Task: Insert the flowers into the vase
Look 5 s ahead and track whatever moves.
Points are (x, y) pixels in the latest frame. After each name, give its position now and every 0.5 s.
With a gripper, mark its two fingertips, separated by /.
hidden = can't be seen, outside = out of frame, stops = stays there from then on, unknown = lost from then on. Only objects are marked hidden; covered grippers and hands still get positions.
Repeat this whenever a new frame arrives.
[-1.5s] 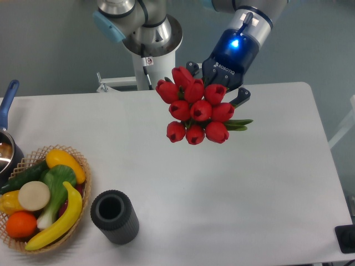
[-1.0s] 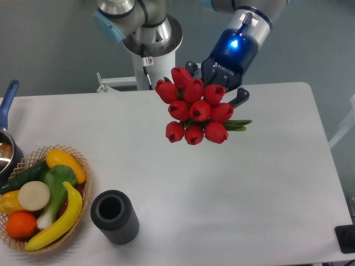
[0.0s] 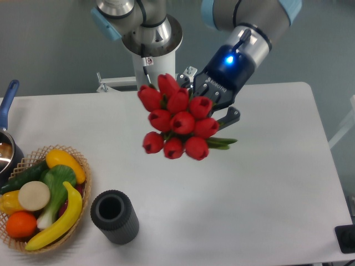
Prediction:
red tulip bouquet: (183, 121) (149, 132) (116, 144) (83, 156) (72, 161) (67, 165) (81, 167) (90, 177) (92, 183) (92, 188) (93, 193)
gripper: (185, 143)/(171, 133) (141, 163)/(130, 151) (117, 169)/(107, 156) (99, 181)/(90, 167) (84, 192)/(76, 177) (77, 187)/(71, 171) (89, 192)/(82, 176) (94, 199)/(88, 183) (94, 202)/(88, 186) (93, 205)/(87, 189) (95, 209)/(89, 193)

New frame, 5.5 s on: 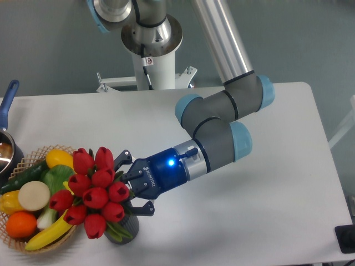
red tulip bouquet: (96, 196) (98, 199) (101, 201) (104, 205) (108, 208) (108, 207) (109, 206) (108, 206) (110, 204) (115, 201) (117, 200)
gripper: (97, 209)/(91, 194) (99, 211)/(93, 196) (102, 213)/(96, 198) (105, 215)/(99, 201) (107, 218)/(101, 205) (108, 216)/(102, 203) (110, 216)/(104, 201) (111, 217)/(104, 201) (115, 221)/(104, 195) (121, 224)/(106, 189) (124, 224)/(107, 190)

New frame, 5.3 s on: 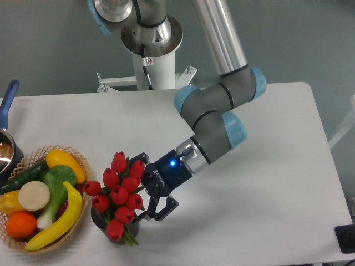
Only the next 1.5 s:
gripper: (136, 220)/(117, 188) (155, 208)/(134, 180) (191, 178)/(167, 158) (249, 120)/(218, 108)

